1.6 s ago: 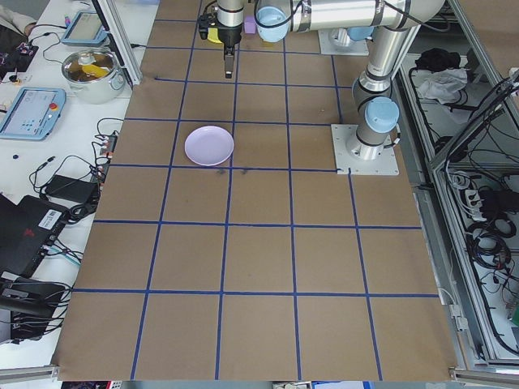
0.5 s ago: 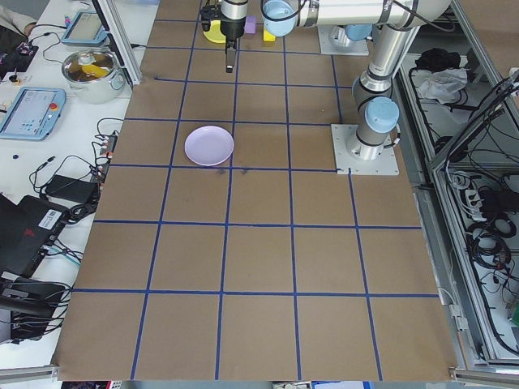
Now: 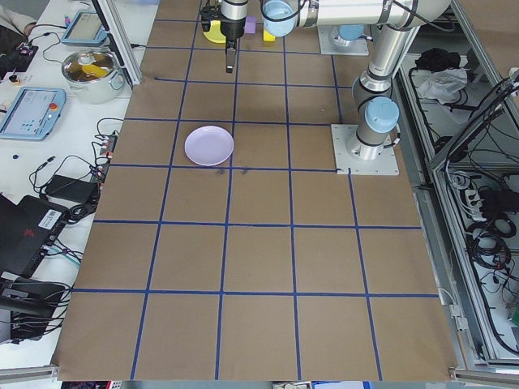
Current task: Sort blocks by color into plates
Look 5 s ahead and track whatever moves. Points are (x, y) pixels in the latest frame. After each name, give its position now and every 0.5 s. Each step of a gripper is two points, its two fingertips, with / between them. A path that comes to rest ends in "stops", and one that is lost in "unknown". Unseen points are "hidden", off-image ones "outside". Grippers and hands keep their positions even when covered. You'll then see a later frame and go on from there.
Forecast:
yellow block: (269, 34) (269, 34) (269, 34) (266, 31) (255, 20) (246, 11) hidden hidden hidden hidden hidden
right gripper: outside outside outside (268, 33)/(265, 28) (257, 22)/(253, 18) (246, 12)/(242, 8) (238, 14)/(235, 10) (231, 17)/(227, 13) (233, 14)/(230, 10) (249, 4)/(245, 2) (252, 19)/(247, 16)

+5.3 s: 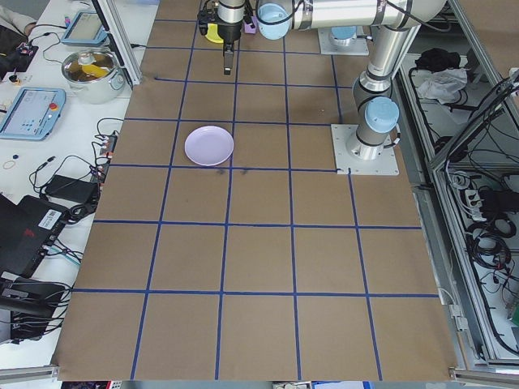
purple block: (250, 25) (252, 37) (254, 49) (256, 68) (257, 87) (258, 95) stops
left gripper: (227, 75)/(227, 70) (227, 75)/(227, 71) (228, 76)/(228, 72) (228, 77)/(228, 73) (228, 78)/(228, 73) (232, 77)/(232, 73) (238, 76)/(239, 71) (244, 74)/(246, 69) (249, 79)/(252, 75) (255, 88)/(257, 83) (260, 96)/(263, 91)
right gripper: (253, 28)/(248, 23) (255, 40)/(250, 36) (256, 52)/(252, 47) (257, 61)/(257, 57) (258, 71)/(261, 66) outside outside outside outside outside outside

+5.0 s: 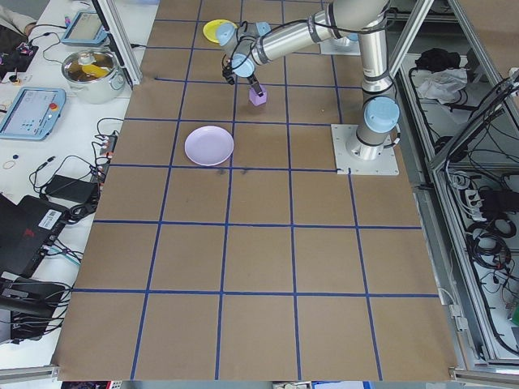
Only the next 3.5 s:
purple block: (258, 95) (256, 94) (248, 91) (234, 100) (217, 118) (207, 132) (203, 142) (200, 148)
left gripper: (260, 96)/(263, 92) (256, 98)/(258, 92) (247, 95)/(249, 89) (232, 105)/(234, 98) (214, 124)/(217, 117) (205, 131)/(208, 125) (202, 131)/(205, 124) (200, 130)/(203, 124)

